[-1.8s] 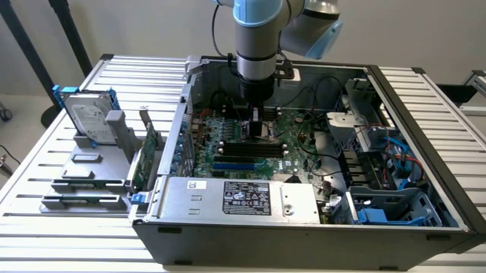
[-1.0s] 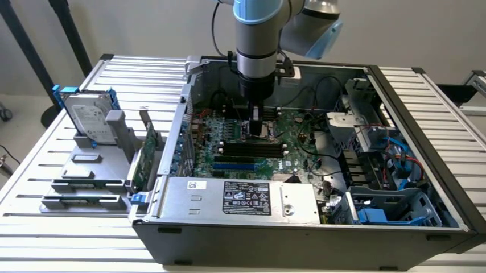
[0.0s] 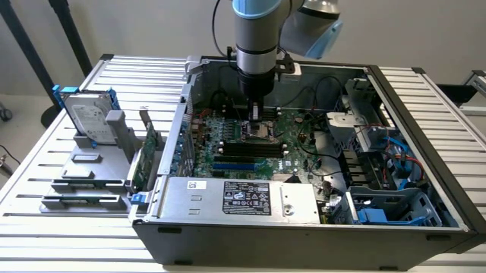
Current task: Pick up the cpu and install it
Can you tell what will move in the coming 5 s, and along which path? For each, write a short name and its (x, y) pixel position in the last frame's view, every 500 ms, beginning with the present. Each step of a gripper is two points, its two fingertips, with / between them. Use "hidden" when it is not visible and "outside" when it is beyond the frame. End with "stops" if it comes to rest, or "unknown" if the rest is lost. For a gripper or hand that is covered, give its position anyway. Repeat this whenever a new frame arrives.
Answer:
gripper: (255, 129)/(255, 126) (252, 127)/(252, 127) (247, 127)/(247, 127) (242, 127)/(242, 127) (239, 127)/(239, 126) (239, 127)/(239, 126) (239, 127)/(239, 126) (241, 127)/(241, 126) (246, 126)/(246, 126) (254, 125)/(254, 124) (263, 121)/(263, 121)

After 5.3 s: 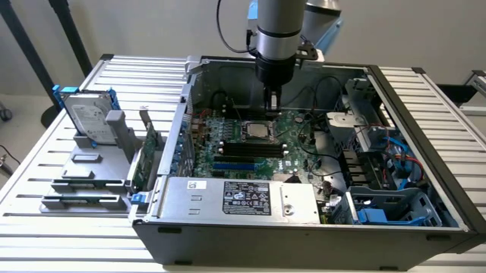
gripper: (269, 119)/(269, 119) (279, 116)/(279, 116) (289, 113)/(289, 113) (296, 112)/(296, 112) (300, 113)/(300, 113) (301, 115)/(301, 114) (300, 117)/(300, 117) (300, 118)/(300, 118) (298, 118)/(298, 117) (294, 117)/(294, 117) (291, 117)/(291, 117)

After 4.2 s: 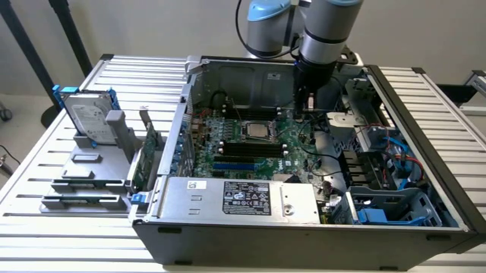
metal CPU socket retention plate: (276, 122) (276, 122) (275, 122) (274, 122) (274, 121) (268, 124) (261, 128) stops
gripper: (296, 118)/(296, 117) (293, 117)/(293, 117) (290, 117)/(290, 117) (287, 117)/(287, 117) (283, 117)/(283, 117) (280, 117)/(280, 116) (277, 117)/(277, 116) (273, 116)/(273, 116) (269, 117)/(269, 117) (263, 117)/(263, 117) (257, 119)/(257, 118)

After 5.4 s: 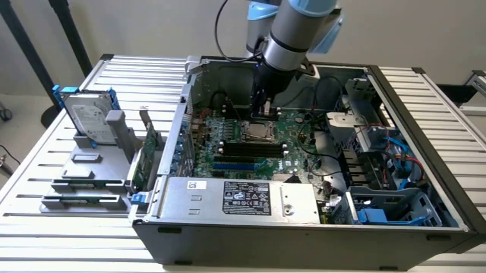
gripper: (251, 120)/(251, 120) (246, 123)/(246, 123) (244, 125)/(244, 125) (243, 128)/(243, 127) (243, 129)/(243, 128) (243, 128)/(243, 128) (241, 127)/(241, 127) (237, 126)/(237, 126) stops

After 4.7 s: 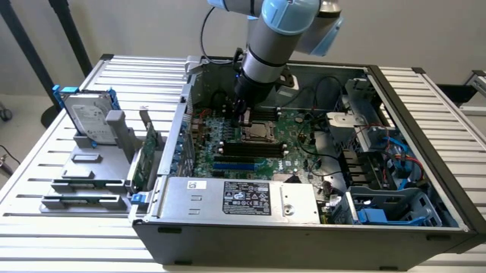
gripper: (234, 126)/(234, 125) (234, 126)/(234, 125) (234, 126)/(234, 125) (231, 126)/(231, 125) (230, 123)/(230, 123) (230, 119)/(230, 119) (230, 118)/(230, 118) (231, 118)/(231, 117) (228, 117)/(228, 117) stops

